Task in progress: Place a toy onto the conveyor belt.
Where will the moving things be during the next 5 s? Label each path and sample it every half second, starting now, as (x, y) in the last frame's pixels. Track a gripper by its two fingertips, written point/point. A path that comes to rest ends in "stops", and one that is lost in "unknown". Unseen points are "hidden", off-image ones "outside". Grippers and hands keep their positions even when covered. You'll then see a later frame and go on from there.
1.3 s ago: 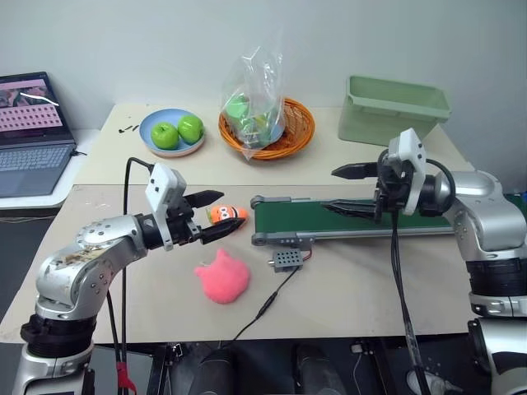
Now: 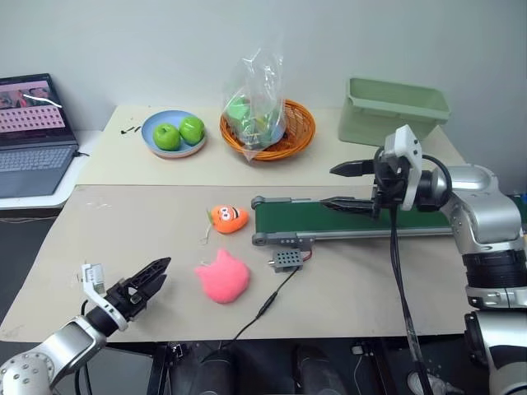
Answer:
pink plush toy: (223, 277) (226, 278) (229, 279) (214, 240) (234, 193) (269, 193) (277, 204) (283, 206) (317, 205) (358, 204) (403, 204)
left gripper: (166, 275)/(170, 258) (193, 280)/(198, 267) (219, 281)/(224, 271) (214, 243)/(217, 236) (232, 192)/(232, 194) (269, 190)/(266, 197) (282, 193)/(275, 211) (274, 185)/(269, 216) (253, 184)/(264, 215) (240, 183)/(258, 212) (233, 185)/(253, 213)
right gripper: (329, 171)/(319, 202) (337, 171)/(325, 202) (346, 172)/(332, 203) (348, 171)/(333, 202) (345, 169)/(330, 199) (345, 166)/(329, 197) (347, 163)/(330, 195) (349, 162)/(332, 193) (348, 160)/(331, 192) (344, 157)/(329, 191) (340, 156)/(326, 191)

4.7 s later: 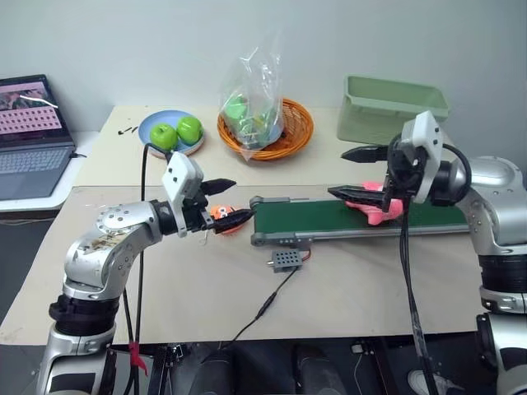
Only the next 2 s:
pink plush toy: (376, 204) (421, 203) (457, 199) (492, 196) (520, 193)
left gripper: (236, 183)/(256, 211) (231, 186)/(251, 214) (228, 183)/(250, 210) (226, 180)/(249, 207) (224, 179)/(248, 204)
right gripper: (341, 156)/(327, 190) (339, 156)/(326, 191) (336, 159)/(324, 192) (333, 161)/(321, 193) (331, 162)/(319, 194)

